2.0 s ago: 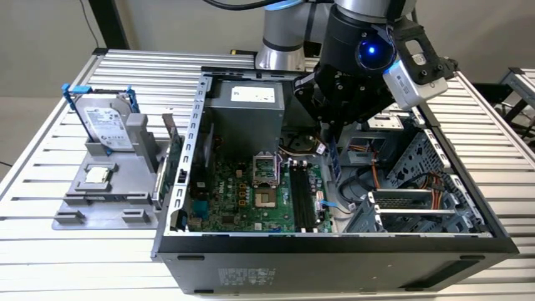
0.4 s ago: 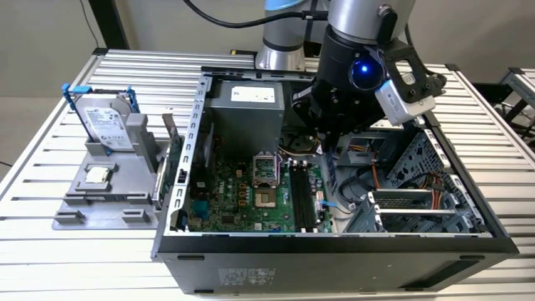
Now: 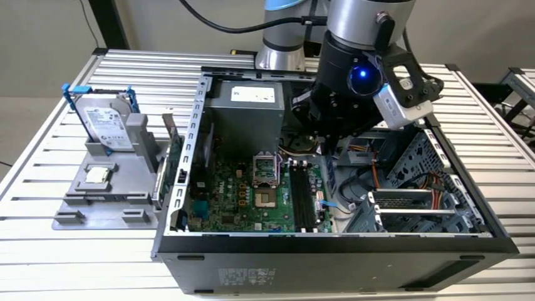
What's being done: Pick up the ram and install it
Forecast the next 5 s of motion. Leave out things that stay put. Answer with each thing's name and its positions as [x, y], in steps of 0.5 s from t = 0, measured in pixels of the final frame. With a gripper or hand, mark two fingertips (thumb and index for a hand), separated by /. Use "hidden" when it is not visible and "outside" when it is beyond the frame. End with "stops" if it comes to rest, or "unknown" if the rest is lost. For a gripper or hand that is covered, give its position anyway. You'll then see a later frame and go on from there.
blue RAM stick: [330, 172] [334, 176] [335, 179] [332, 181] [329, 182] [326, 183] [324, 185] [322, 187] [320, 188] [318, 190] [317, 192]
gripper: [327, 152]/[327, 152] [329, 155]/[329, 155] [332, 157]/[332, 157] [330, 159]/[330, 159] [326, 161]/[326, 161] [323, 163]/[323, 163] [318, 164]/[318, 164] [317, 166]/[317, 166] [316, 168]/[316, 168] [315, 171]/[315, 171] [315, 174]/[315, 174]

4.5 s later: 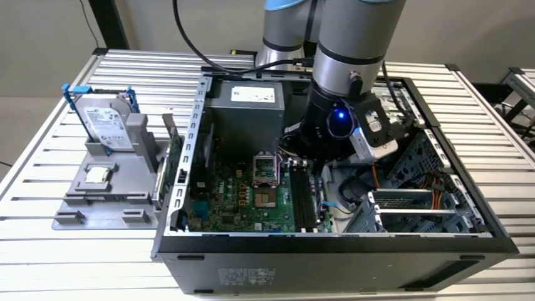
blue RAM stick: [318, 190] [317, 192] [316, 195] [316, 197] [316, 198] stops
gripper: [315, 171]/[315, 171] [315, 174]/[315, 174] [314, 177]/[314, 177] [313, 180]/[313, 180] [313, 183]/[313, 183] [312, 185]/[312, 185] stops

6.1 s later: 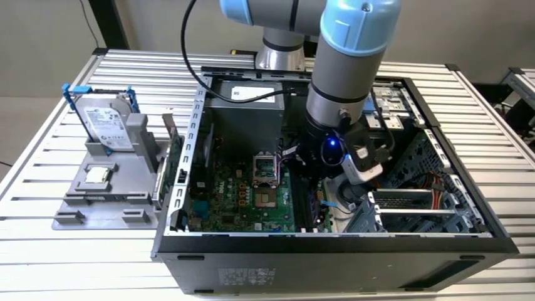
human hand: outside outside outside [456, 39]/[451, 40] outside [495, 108]/[496, 114] [499, 115]/[502, 120] outside outside outside outside
gripper: [310, 187]/[310, 187] [309, 189]/[309, 189] [309, 189]/[309, 189] [332, 185]/[287, 184] [334, 181]/[288, 179] [337, 174]/[290, 172] [313, 177]/[313, 177] stops

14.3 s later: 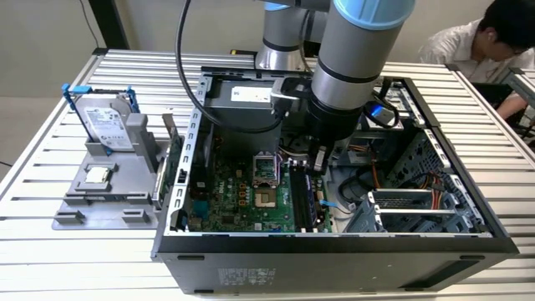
gripper: [311, 173]/[311, 173] [311, 173]/[311, 173] [313, 173]/[313, 173] [314, 173]/[314, 173] [314, 174]/[314, 174] [312, 177]/[312, 177] [312, 181]/[312, 181] [312, 185]/[312, 185] [312, 188]/[312, 188] [312, 191]/[312, 191] [313, 186]/[313, 186]

